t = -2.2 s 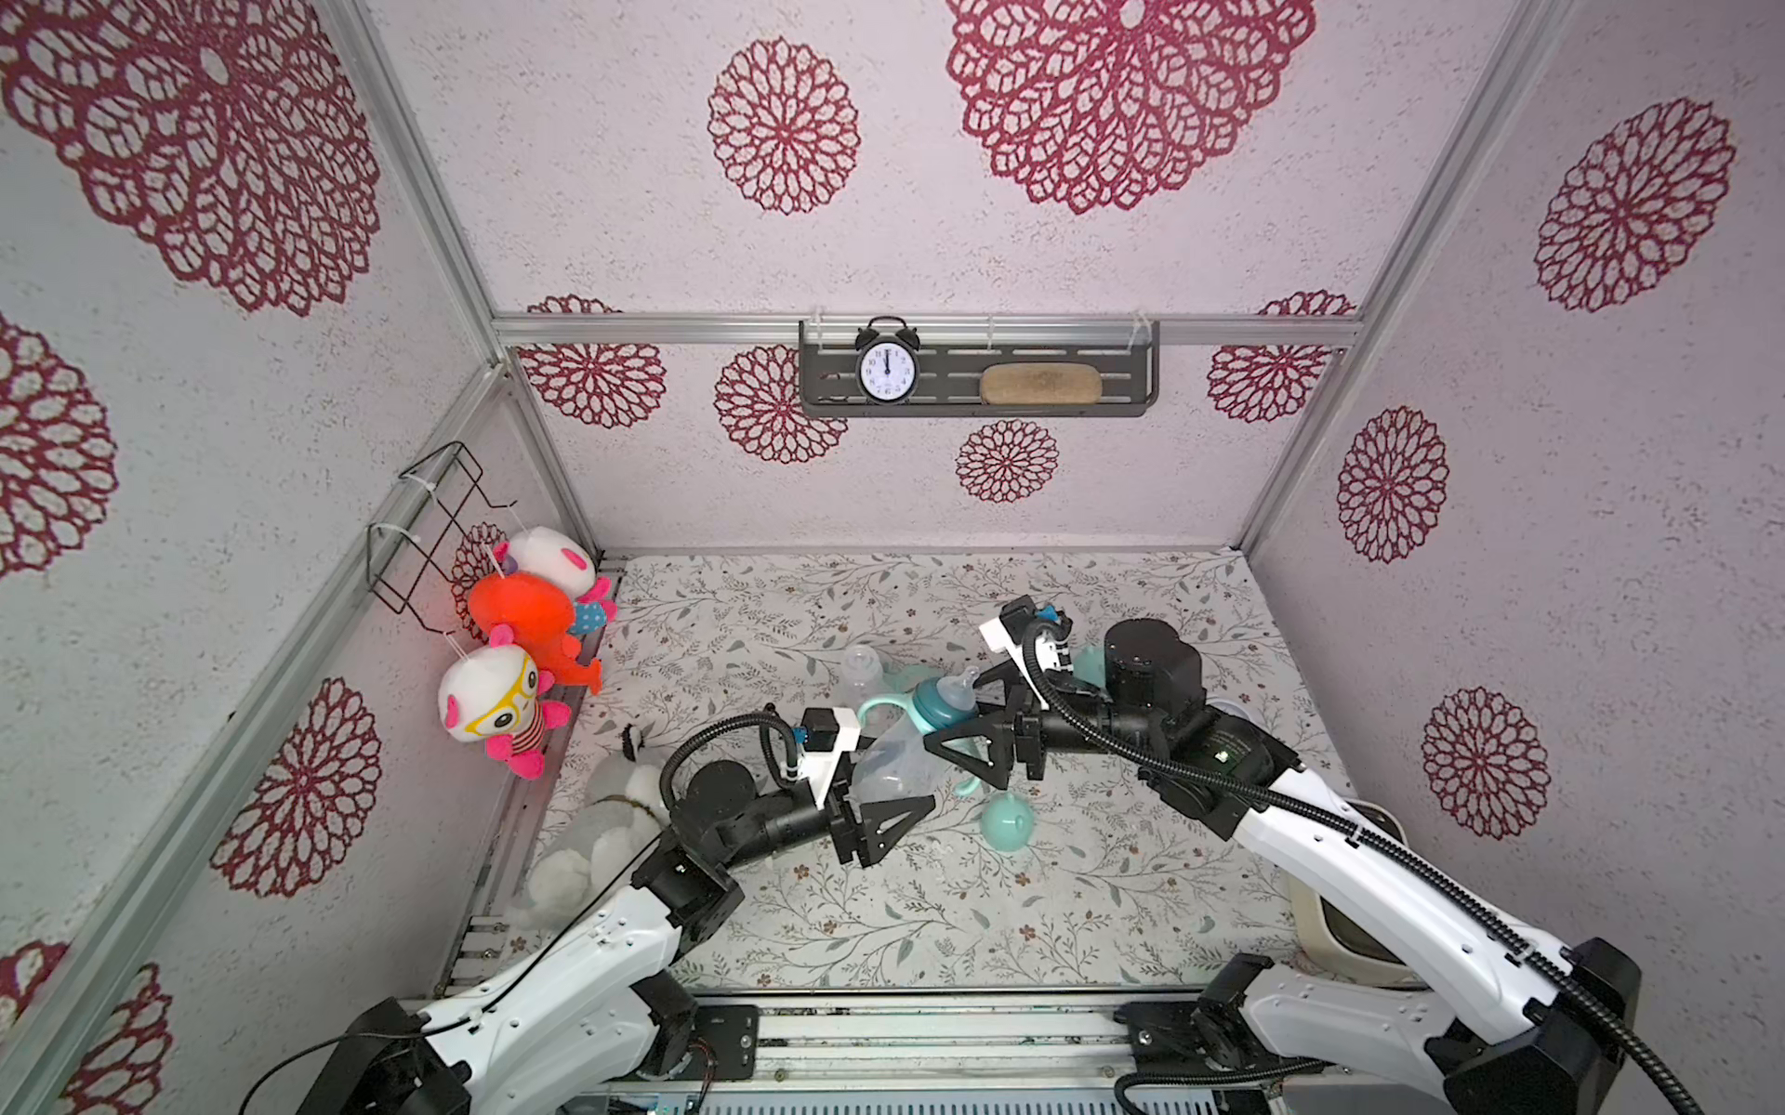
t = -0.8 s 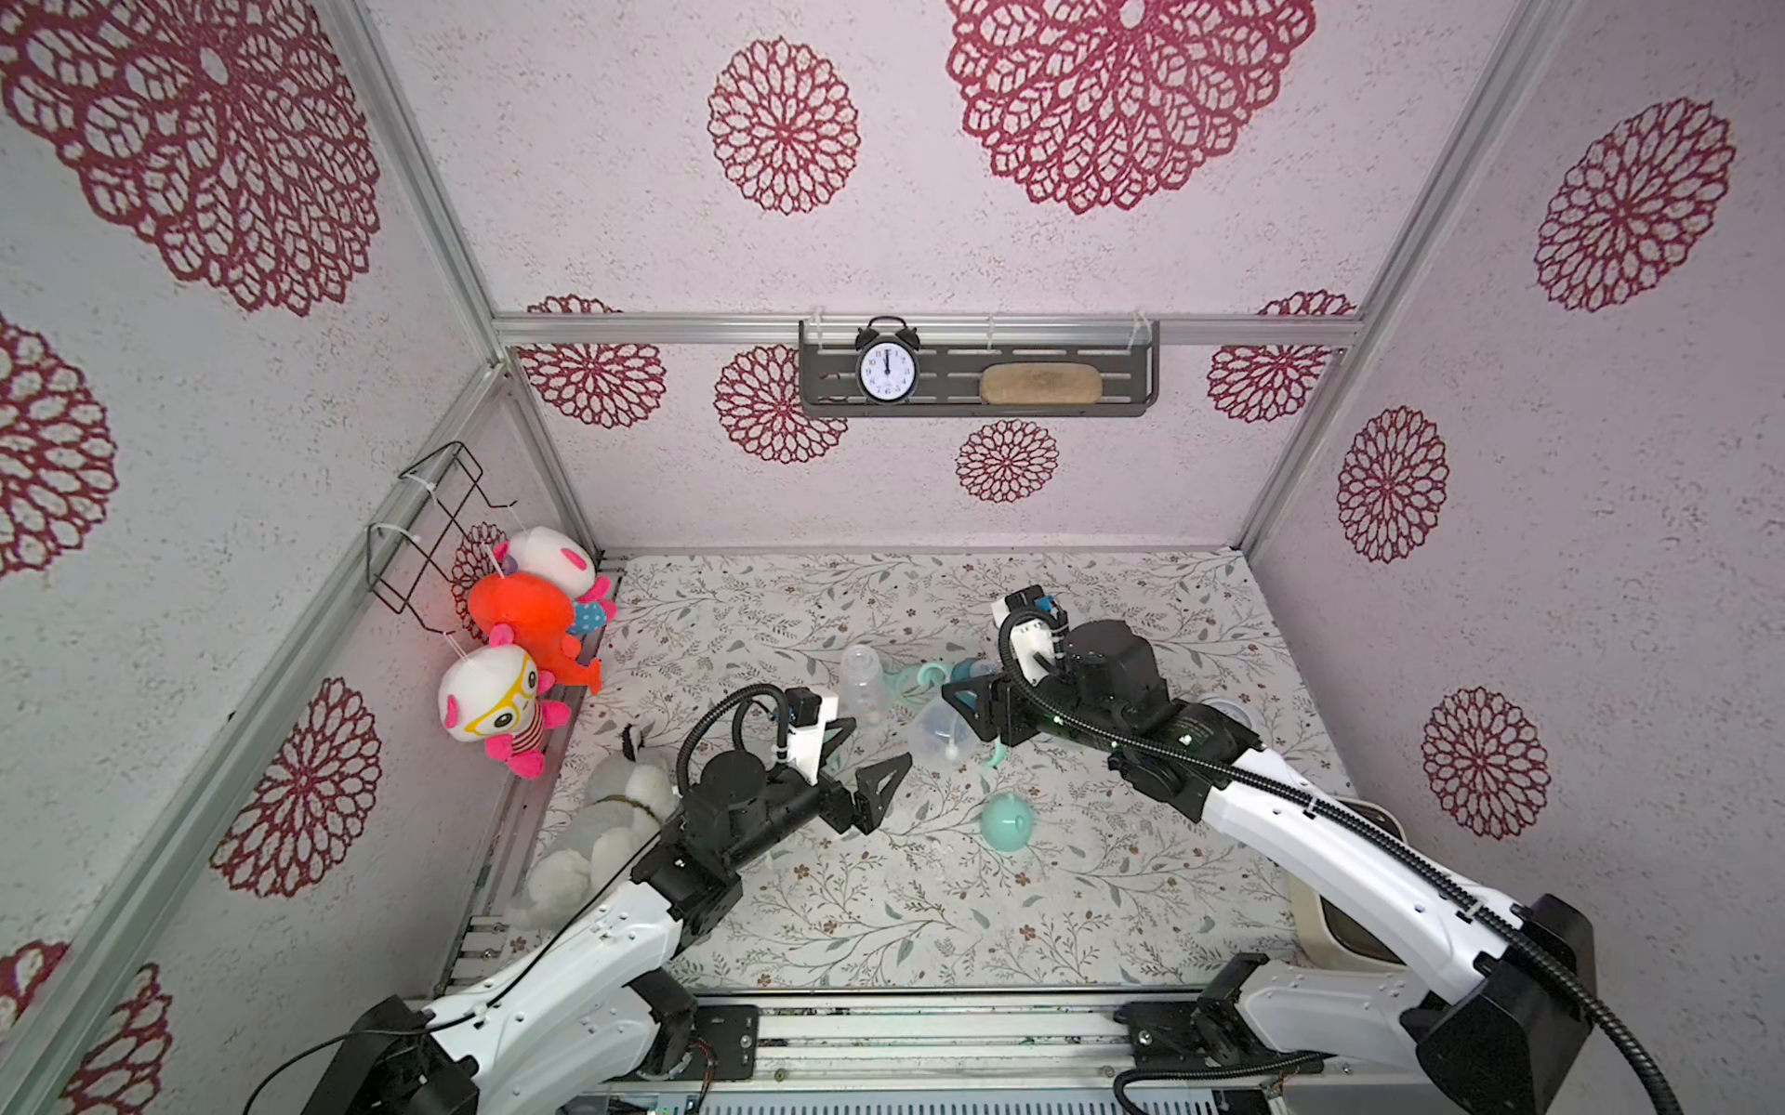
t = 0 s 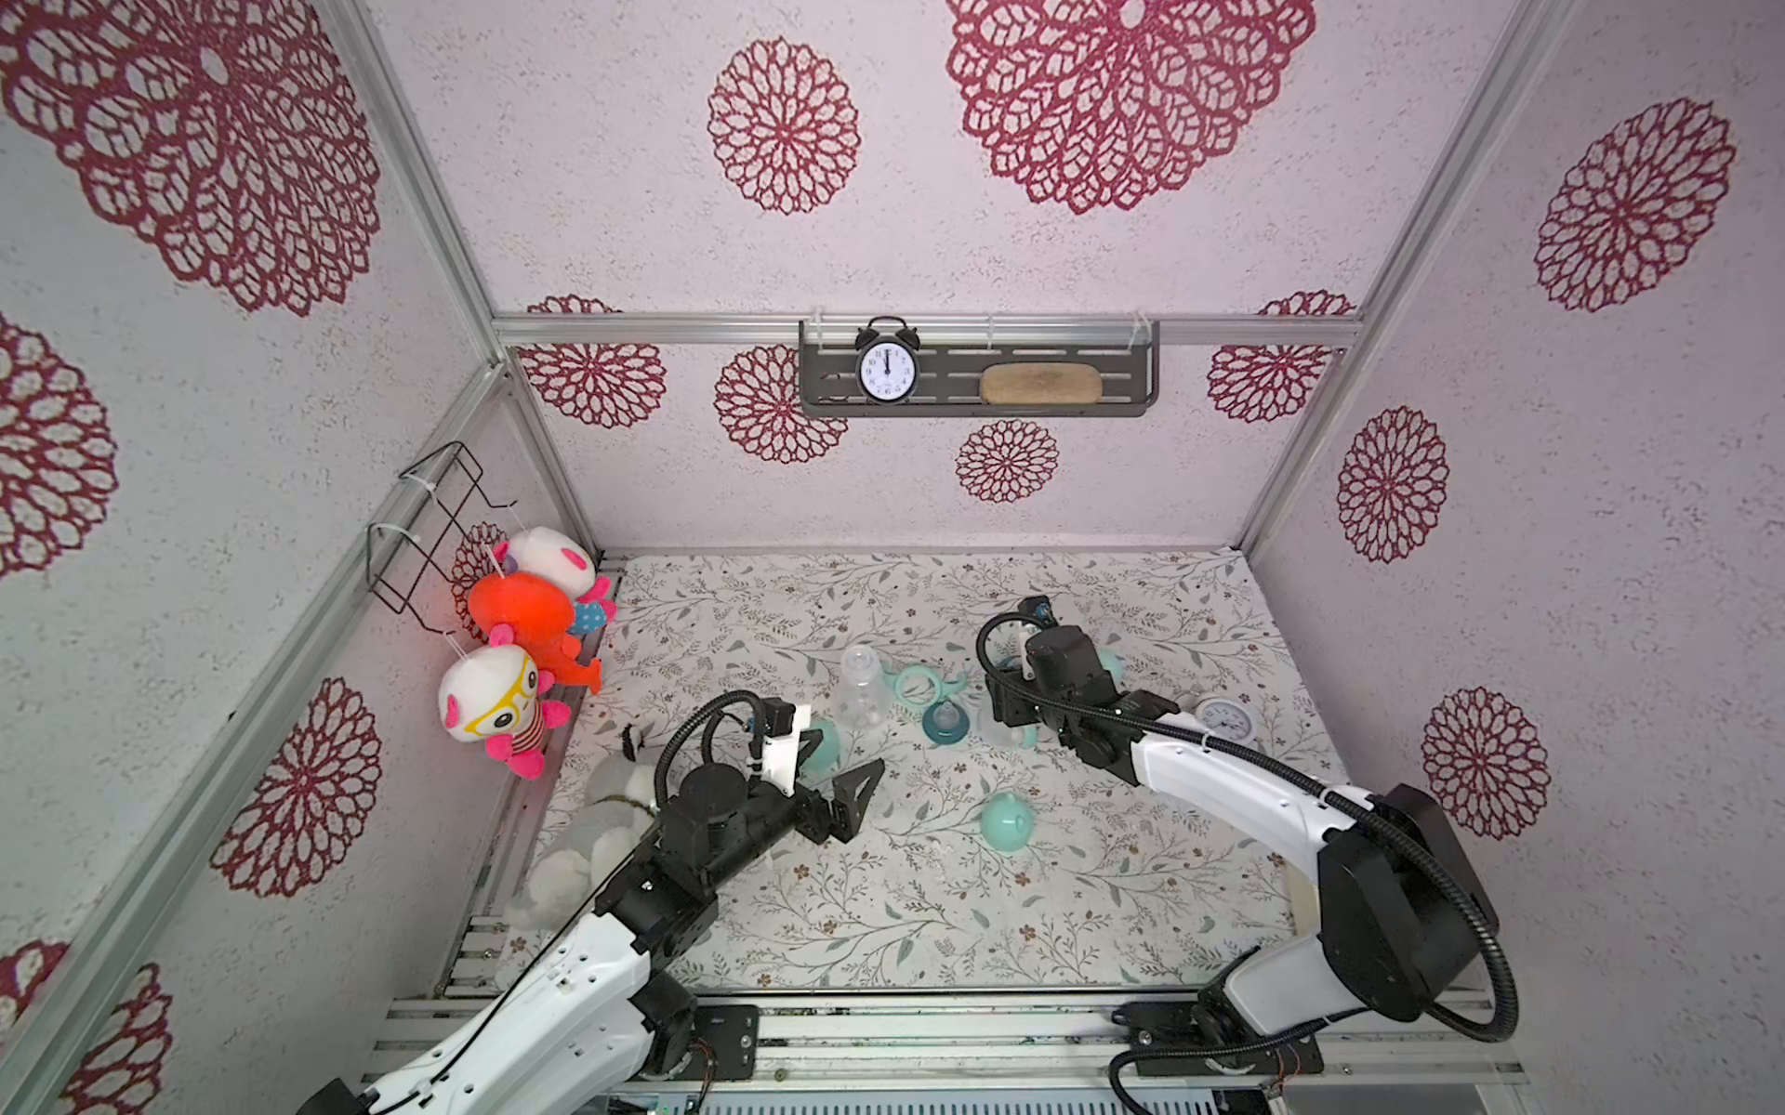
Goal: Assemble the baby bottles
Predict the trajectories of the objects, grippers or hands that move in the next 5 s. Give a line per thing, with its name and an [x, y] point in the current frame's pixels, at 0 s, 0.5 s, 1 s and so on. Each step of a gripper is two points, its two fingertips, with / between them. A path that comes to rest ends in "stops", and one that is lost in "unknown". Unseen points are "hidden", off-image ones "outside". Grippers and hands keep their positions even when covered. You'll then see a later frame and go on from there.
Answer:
robot's right gripper: [989, 678]/[1036, 671] [984, 680]/[1029, 673] [983, 686]/[1030, 678] [970, 684]/[1029, 671] [976, 693]/[1036, 674] [984, 772]/[1043, 745] [999, 830]/[1056, 809] [984, 832]/[1038, 816] [978, 828]/[1028, 813] [977, 832]/[1023, 817] [972, 805]/[1020, 790]

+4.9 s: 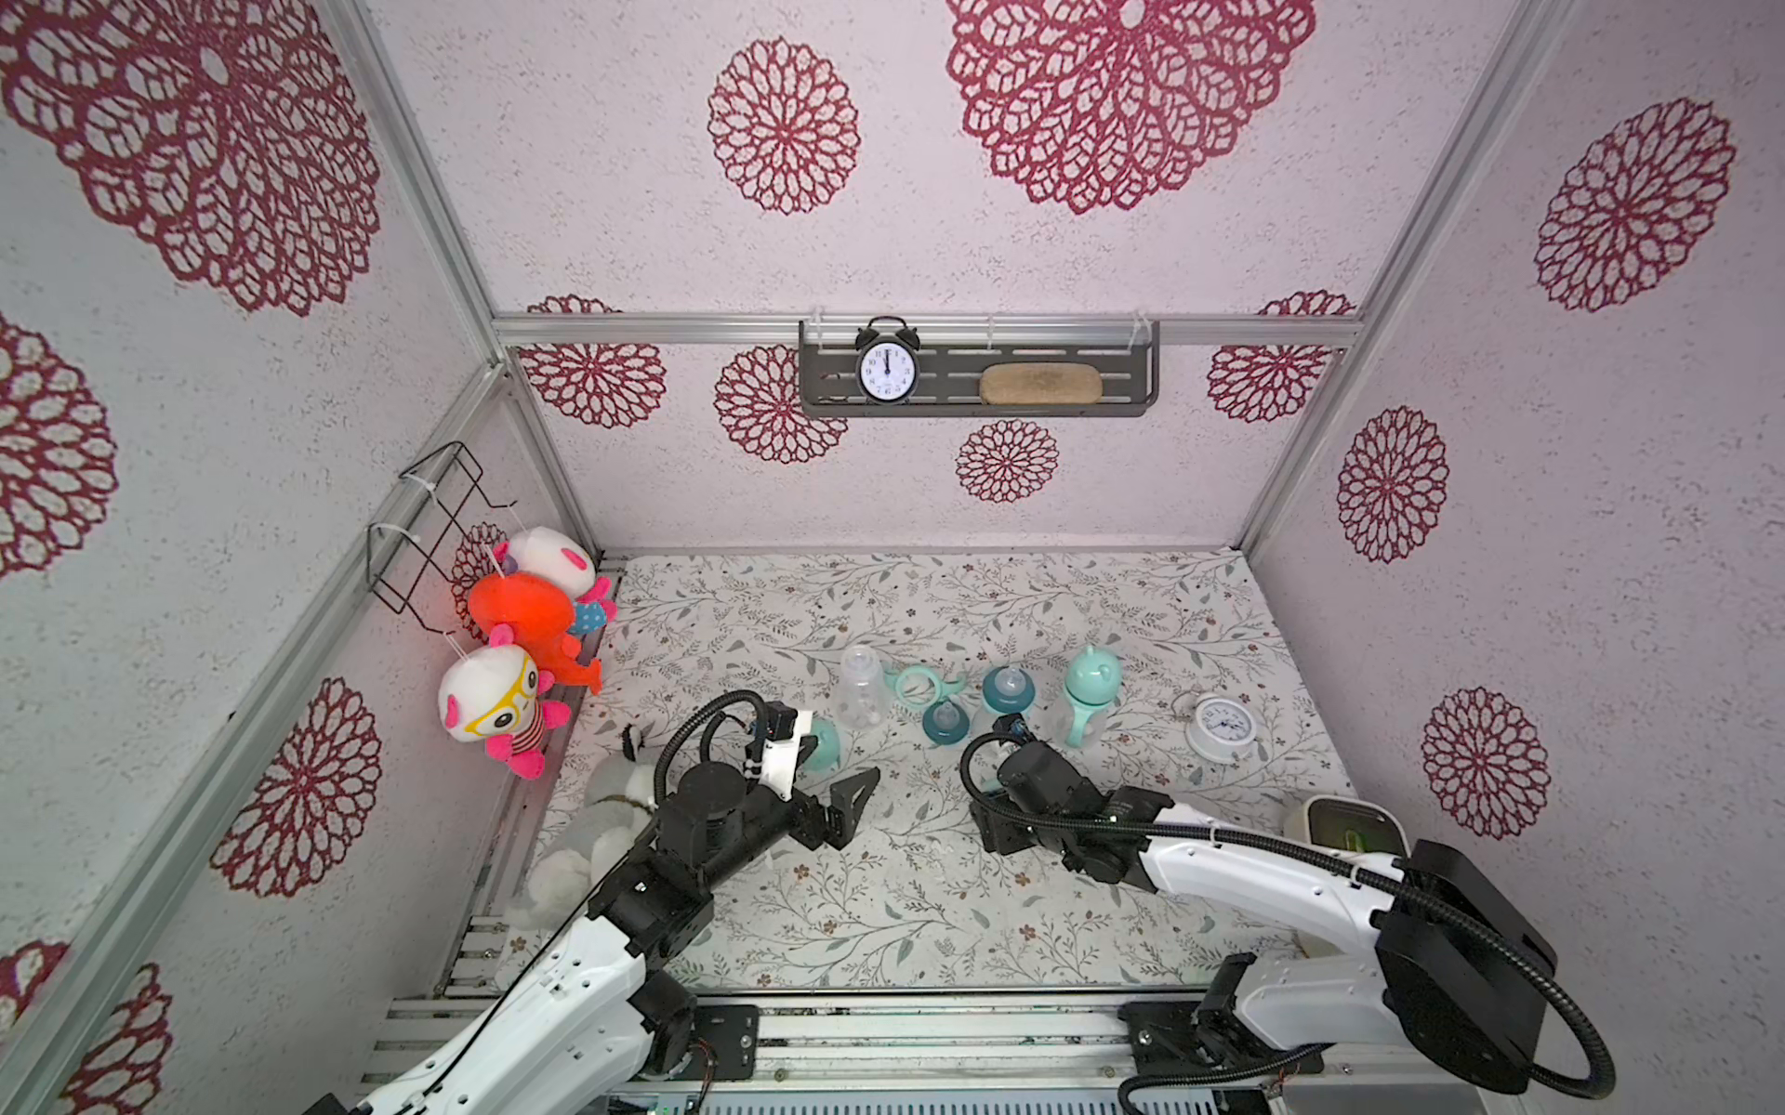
robot's right gripper: [973, 811]/[1020, 797] [969, 767]/[1019, 752] [978, 702]/[1030, 686] [996, 679]/[1044, 666] [986, 677]/[1033, 664] stops

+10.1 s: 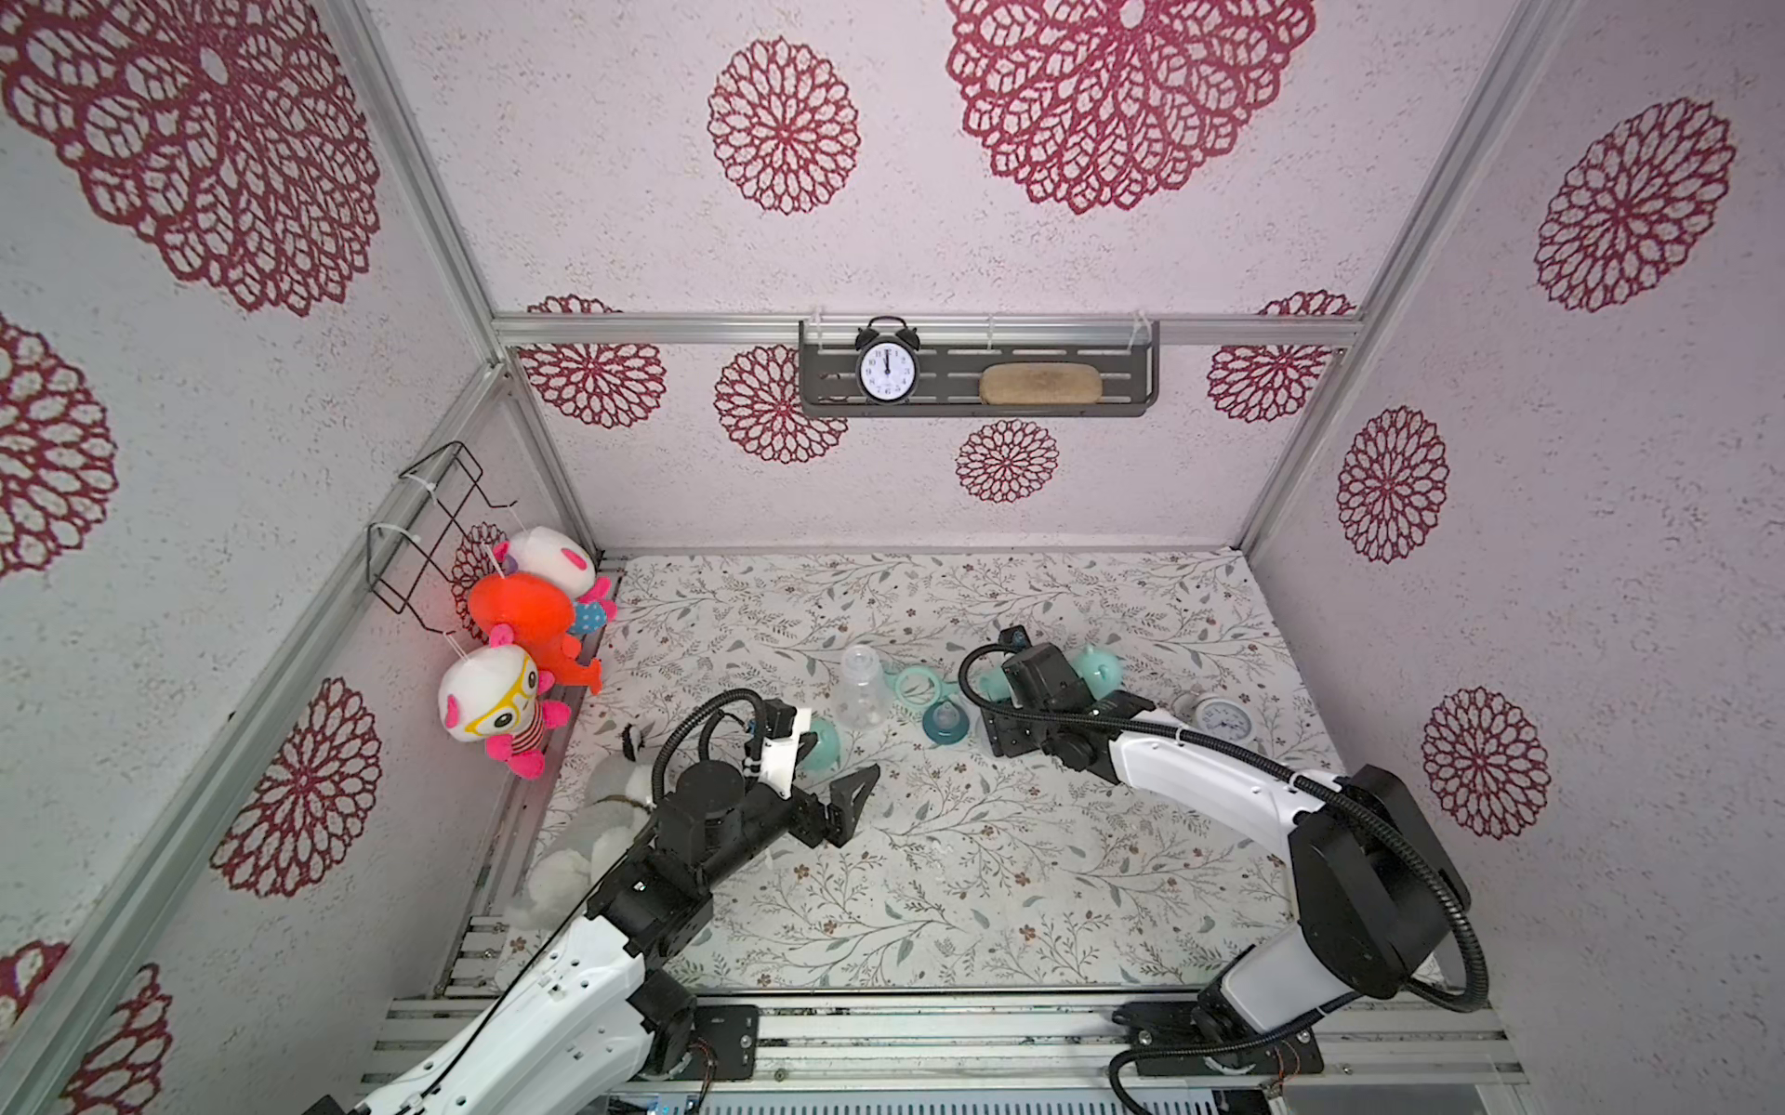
clear baby bottle: [862, 686] [862, 686] [862, 686] [862, 686] [862, 686] [862, 686] [862, 686] [866, 686] [884, 689] [870, 744] [867, 763]
robot's left gripper: [817, 739]/[877, 772] [814, 740]/[875, 773] [787, 723]/[854, 745] [722, 732]/[793, 726] [697, 743]/[766, 725] [705, 746]/[772, 728] [712, 743]/[778, 726] [753, 744]/[813, 743] [814, 748]/[871, 778] [839, 732]/[895, 779] [854, 730]/[908, 782]
robot's right gripper: [992, 719]/[1043, 704] [986, 719]/[1039, 702] [974, 685]/[1030, 663] [906, 678]/[956, 648] [853, 687]/[897, 655] [836, 688]/[879, 657] [840, 683]/[872, 661] [842, 683]/[874, 661] [860, 673]/[894, 648] [866, 707]/[901, 680] [866, 729]/[901, 701]

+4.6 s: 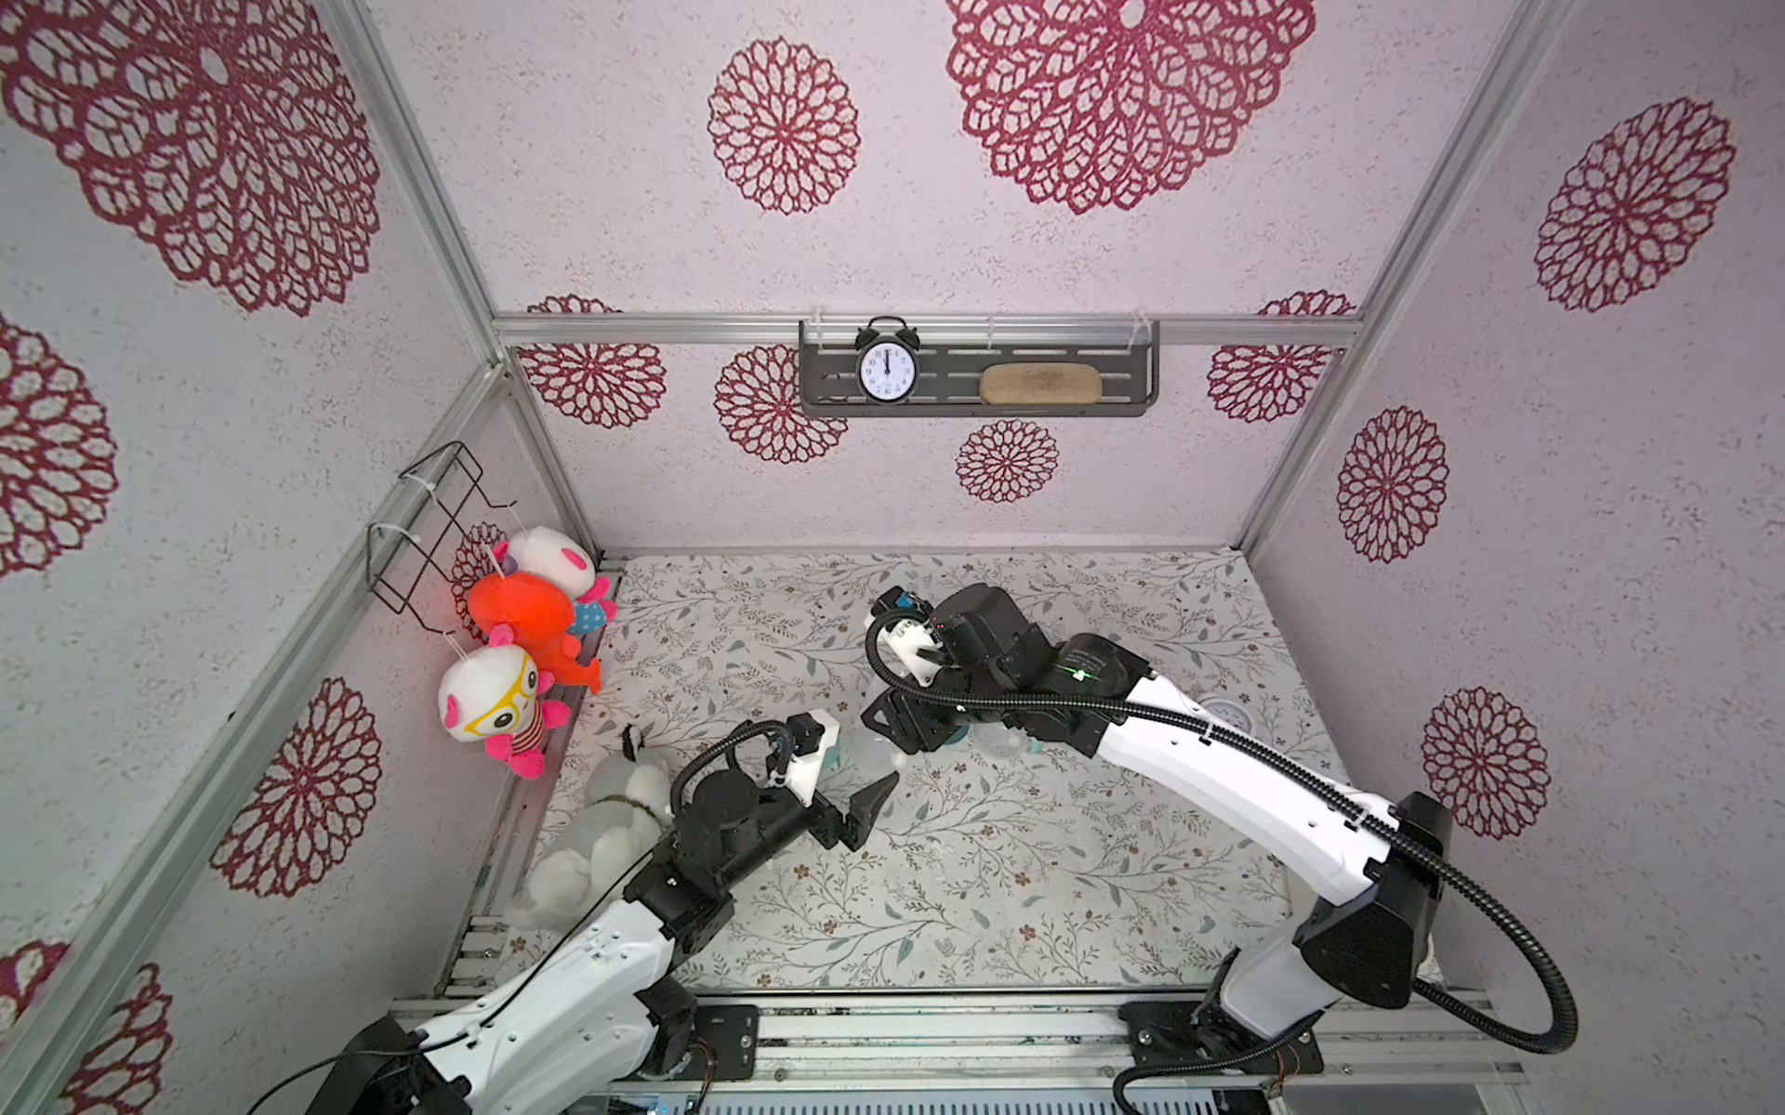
clear baby bottle: [867, 755] [867, 765] [866, 770] [865, 772] [865, 769] [862, 758] [857, 735] [830, 731] [815, 741] stops
robot's left gripper: [841, 731]/[897, 779] [856, 729]/[910, 782] [858, 726]/[911, 781] [858, 726]/[912, 780] [865, 730]/[909, 775] [857, 725]/[903, 771] [842, 724]/[890, 765] [815, 723]/[867, 762] [799, 738]/[852, 775] stops
robot's right gripper: [868, 717]/[903, 689] [867, 728]/[902, 700] [864, 730]/[899, 701] [860, 733]/[894, 705] [856, 735]/[890, 706] [840, 714]/[886, 675] [892, 659]/[934, 628] [898, 638]/[939, 614] [888, 664]/[923, 637] [902, 688]/[932, 660] [907, 693]/[928, 672]

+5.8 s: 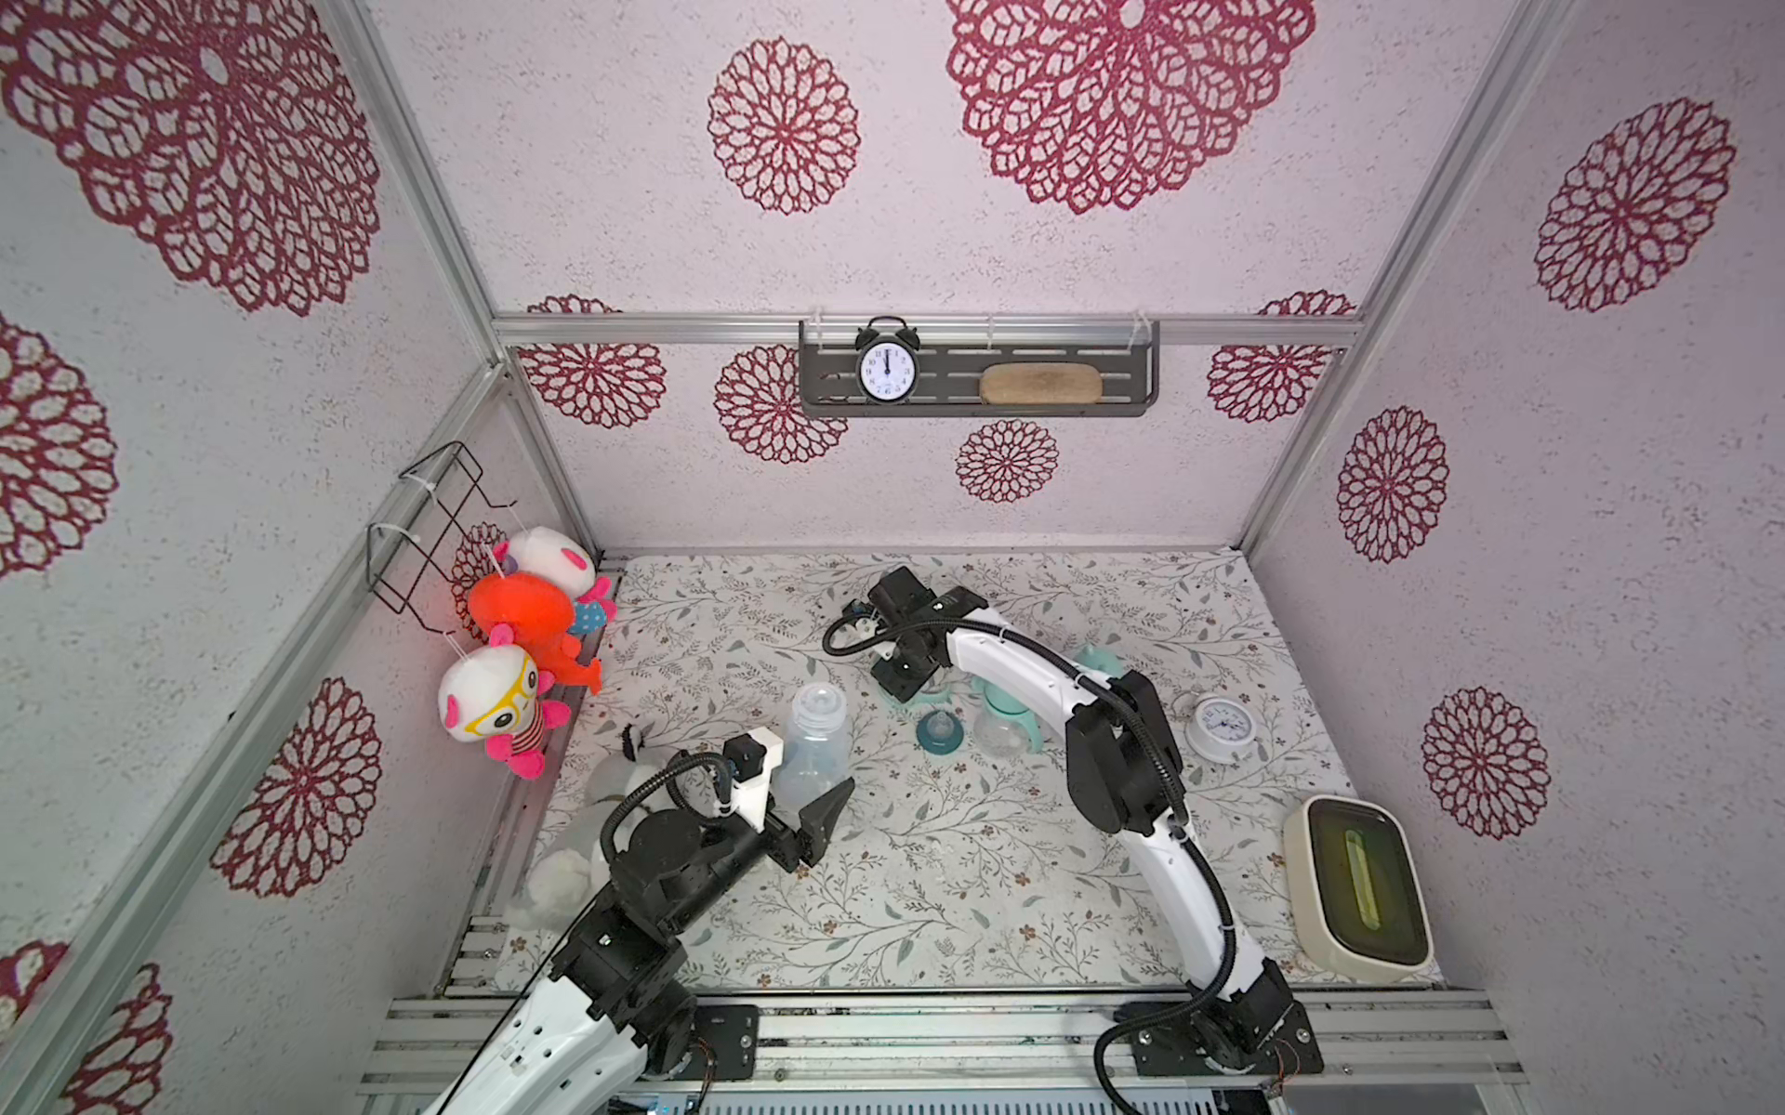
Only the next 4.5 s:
mint handle ring: [909, 686] [909, 691] [911, 736] [917, 799] [916, 821] [923, 828] stops
robot's right gripper: [894, 680]/[901, 673] [886, 676]/[894, 671] [873, 727]/[883, 723] [908, 798]/[917, 795] [912, 824]/[922, 820] [904, 834]/[944, 818] [924, 866]/[962, 833] [938, 894]/[965, 864] [924, 887]/[940, 868] [920, 880]/[929, 870]

